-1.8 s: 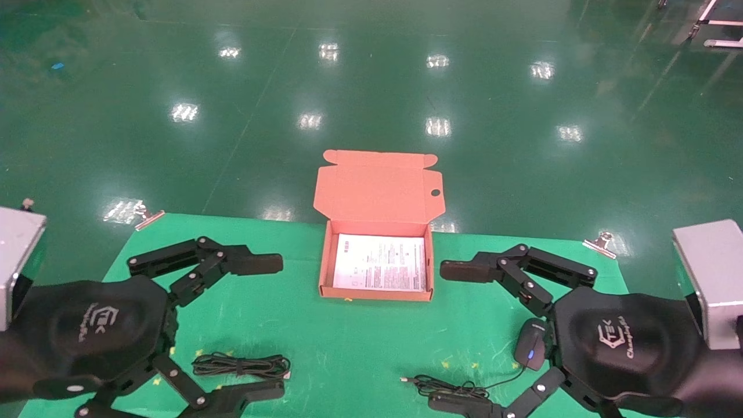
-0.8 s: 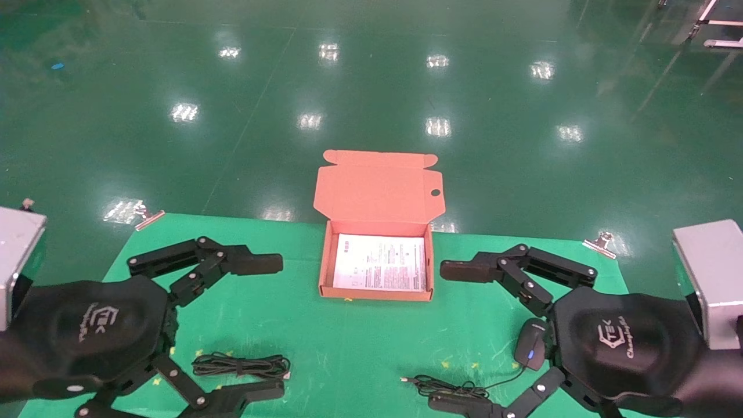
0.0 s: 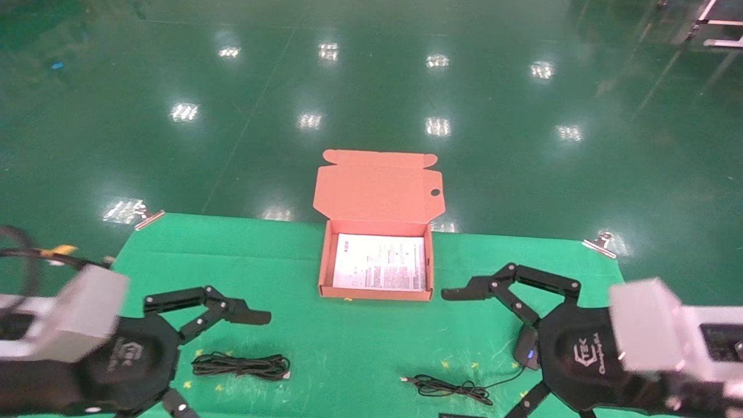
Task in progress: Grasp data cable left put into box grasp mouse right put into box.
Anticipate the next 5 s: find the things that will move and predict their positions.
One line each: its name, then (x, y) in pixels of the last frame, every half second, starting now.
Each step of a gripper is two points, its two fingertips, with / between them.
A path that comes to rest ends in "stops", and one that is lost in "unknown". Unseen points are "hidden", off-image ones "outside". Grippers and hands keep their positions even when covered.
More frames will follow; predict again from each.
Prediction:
black bundled data cable: (240, 367) (240, 367) (240, 367) (240, 367) (240, 367) (241, 368) (241, 368) (243, 369) (233, 307) (251, 199) (274, 132)
black wired mouse: (532, 343) (532, 343) (532, 343) (532, 343) (532, 343) (532, 343) (532, 343) (532, 343) (525, 304) (442, 215) (390, 180)
robot's left gripper: (266, 412)/(272, 320) outside/(244, 366) (222, 397)/(234, 348) (230, 397)/(238, 350) (231, 399)/(236, 353) (231, 396)/(235, 351) (233, 393)/(236, 358) (236, 383)/(238, 369) (230, 341)/(230, 337) (238, 225)/(238, 221) (262, 147)/(261, 144)
robot's right gripper: (449, 404)/(449, 310) outside/(474, 369) outside/(486, 378) outside/(472, 373) (479, 416)/(464, 368) (478, 415)/(464, 368) (476, 411)/(463, 373) (470, 400)/(465, 383) (484, 333)/(483, 328) (455, 191)/(456, 187) (391, 125)/(392, 121)

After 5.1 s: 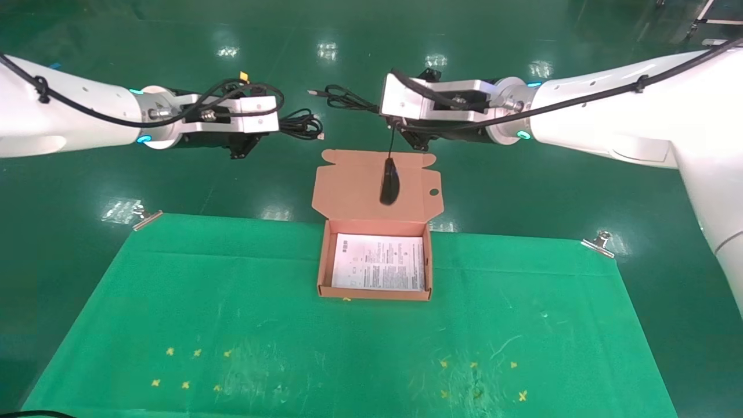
black bundled data cable: (276, 124) (262, 164) (210, 199) (200, 203) (199, 203) (244, 202) (315, 206) (351, 234) (368, 247) (370, 253) (368, 258)
black wired mouse: (390, 182) (377, 194) (358, 221) (340, 267) (356, 275) (359, 278) stops
robot's left gripper: (263, 140)/(263, 137) (261, 151)/(261, 148) (222, 189)/(222, 186) (185, 209)/(185, 206) (188, 210)/(188, 207) (227, 207)/(227, 204) (291, 207)/(291, 204) (349, 236)/(349, 233) (363, 247)/(363, 244) (353, 235)/(353, 226) (327, 188)/(325, 164)
robot's right gripper: (387, 121)/(387, 117) (373, 124)/(373, 120) (352, 165)/(352, 161) (346, 222)/(347, 219) (374, 245)/(375, 242) (383, 244)/(384, 238) (428, 230)/(434, 214) (484, 228)/(499, 192) (490, 234)/(508, 193) (492, 225)/(510, 184) (509, 202)/(525, 156)

